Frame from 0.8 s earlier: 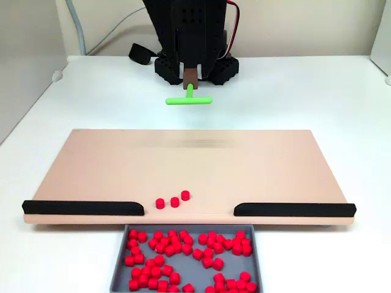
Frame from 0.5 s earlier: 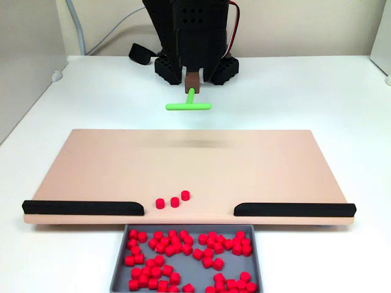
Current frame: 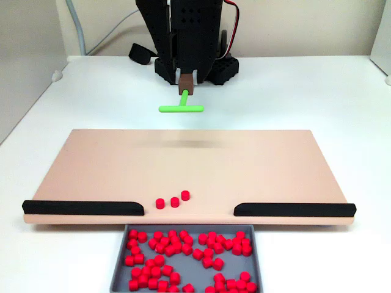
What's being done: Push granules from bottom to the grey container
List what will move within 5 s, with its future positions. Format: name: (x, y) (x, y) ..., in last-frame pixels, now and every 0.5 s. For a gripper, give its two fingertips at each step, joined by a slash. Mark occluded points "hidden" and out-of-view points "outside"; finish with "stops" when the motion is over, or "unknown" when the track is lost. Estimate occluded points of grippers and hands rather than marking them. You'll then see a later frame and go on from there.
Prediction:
green T-shaped pusher with brown handle: (184, 96) (190, 96) (193, 96) (195, 96) (193, 96) (184, 99) (175, 117) (170, 145) (173, 156) (176, 163) (174, 177)
red granule: (160, 203) (160, 203) (160, 203) (160, 203) (160, 203) (160, 203) (160, 203) (160, 203) (160, 203) (160, 203) (159, 212)
red granule: (175, 202) (175, 202) (175, 202) (175, 202) (175, 202) (175, 202) (175, 202) (175, 202) (175, 202) (175, 202) (174, 210)
red granule: (185, 195) (185, 195) (185, 195) (185, 195) (185, 195) (185, 195) (185, 195) (185, 195) (185, 195) (185, 195) (185, 206)
gripper: (193, 85)/(184, 84) (195, 84)/(187, 84) (202, 84)/(192, 84) (203, 85)/(195, 84) (201, 85)/(193, 84) (190, 86)/(181, 86) (182, 106)/(174, 106) (178, 134)/(169, 134) (184, 144)/(175, 144) (184, 152)/(175, 152) (182, 167)/(173, 167)

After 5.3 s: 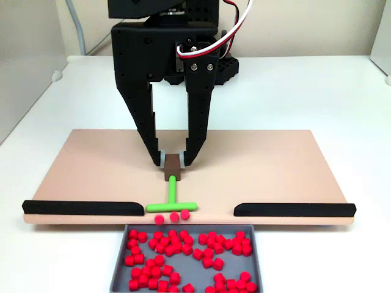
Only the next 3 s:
green T-shaped pusher with brown handle: (172, 186) (166, 203) (193, 164) (194, 117) (187, 100) (192, 95) (195, 95)
red granule: (159, 219) (159, 236) stops
red granule: (174, 217) (174, 234) stops
red granule: (185, 214) (184, 235) stops
gripper: (179, 178)/(170, 178) (181, 195)/(170, 195) (210, 152)/(199, 151) (199, 103)/(189, 103) (195, 92)/(187, 92) (204, 85)/(195, 85) (205, 85)/(196, 85)

